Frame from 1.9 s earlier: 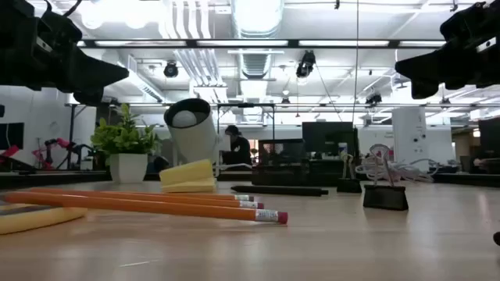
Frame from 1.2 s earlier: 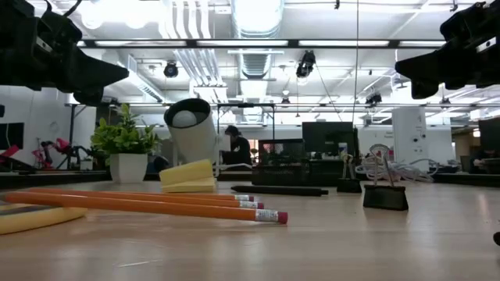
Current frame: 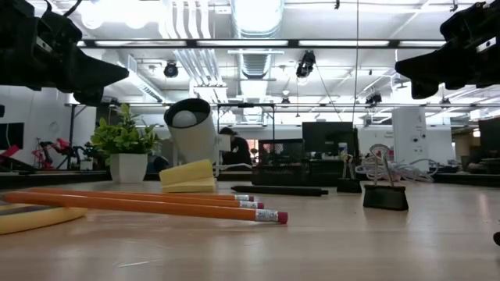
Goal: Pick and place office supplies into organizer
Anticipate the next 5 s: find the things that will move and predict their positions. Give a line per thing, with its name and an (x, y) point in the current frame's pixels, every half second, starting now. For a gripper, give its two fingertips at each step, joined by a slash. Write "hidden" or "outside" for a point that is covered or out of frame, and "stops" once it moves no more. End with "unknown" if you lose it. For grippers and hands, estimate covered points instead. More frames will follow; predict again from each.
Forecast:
robot's left gripper: (125, 75)/(125, 75) (125, 75)/(125, 75) (126, 57)/(126, 57) (129, 43)/(129, 43) (139, 44)/(137, 33) (141, 35)/(138, 17) (141, 37)/(138, 19) stops
robot's right gripper: (395, 68)/(395, 68) (395, 67)/(395, 67) (394, 54)/(394, 54) (384, 66)/(384, 66) (386, 48)/(384, 60) (371, 55)/(372, 68) (351, 71)/(356, 85) (345, 101)/(354, 109) (322, 116)/(333, 121) (337, 136)/(351, 137) (333, 154)/(349, 155)

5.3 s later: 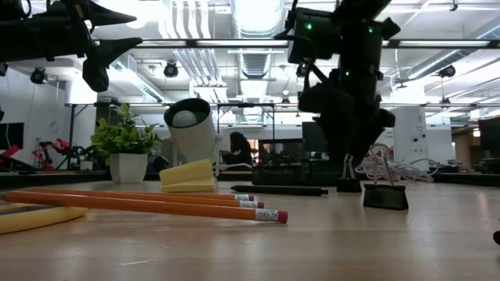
small black binder clip: (348, 180) (348, 180) (348, 180) (348, 180) (348, 180) (339, 165) (311, 139) (290, 123) (279, 120) (273, 127) (277, 149)
robot's right gripper: (335, 169)/(351, 170) (336, 172)/(351, 173) (338, 172)/(349, 173) (342, 173)/(346, 173) (346, 174)/(346, 174) (337, 158)/(337, 158) (305, 128)/(305, 128) (289, 115)/(289, 115) (278, 112)/(278, 112) (272, 118)/(272, 118) (275, 143)/(275, 143)

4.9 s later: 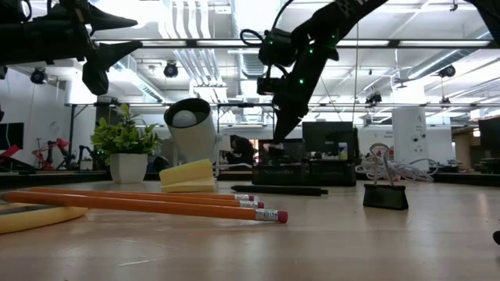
small black binder clip: (277, 149) (281, 152) (288, 160) (291, 162) (291, 162) (294, 172) (295, 173) stops
robot's right gripper: (275, 143)/(275, 143) (280, 146)/(280, 146) (289, 156)/(289, 156) (288, 156)/(288, 156) (288, 156)/(288, 156) (290, 168)/(290, 168) (292, 169)/(292, 169) (291, 160)/(293, 160) (289, 153)/(292, 153) (283, 124)/(288, 127) (335, 101)/(346, 105)

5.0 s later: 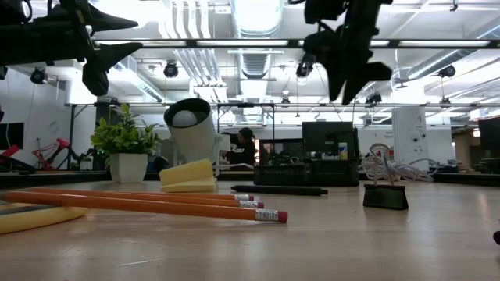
robot's right gripper: (335, 101)/(346, 105) (375, 92)/(395, 97) (446, 95)/(477, 101) outside outside outside outside outside outside outside outside

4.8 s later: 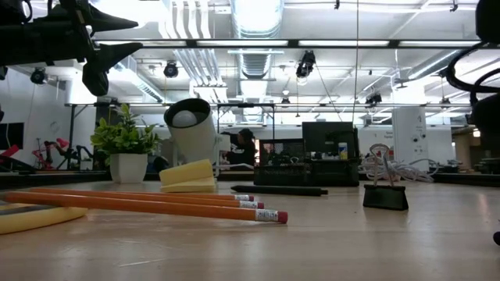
black pen: hidden hidden hidden (395, 108) (362, 104) (330, 100) (322, 102) (314, 104) (302, 107) (295, 105) (296, 106)
robot's right gripper: outside outside (431, 122)/(432, 123) (375, 105)/(376, 106) (334, 96)/(334, 96) (323, 95)/(323, 96) (318, 96)/(318, 97) (308, 97)/(309, 98) (296, 101)/(297, 101) stops

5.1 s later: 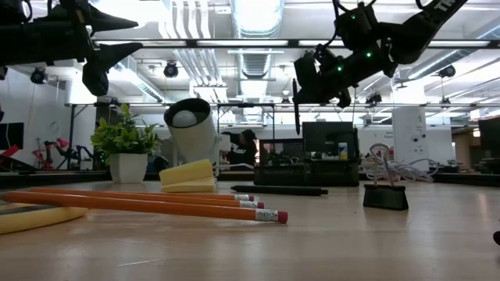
black pen: (296, 106) (287, 116) (291, 123) (292, 126) (292, 126) (292, 132) (288, 155) (282, 162) stops
robot's right gripper: (293, 102)/(293, 102) (285, 112)/(285, 112) (287, 119)/(287, 119) (289, 122)/(289, 122) (289, 122)/(289, 122) (288, 122)/(289, 122) (287, 122)/(290, 122) (287, 117)/(290, 117) (299, 86)/(303, 89) (306, 63)/(311, 71) (309, 15)/(310, 33)

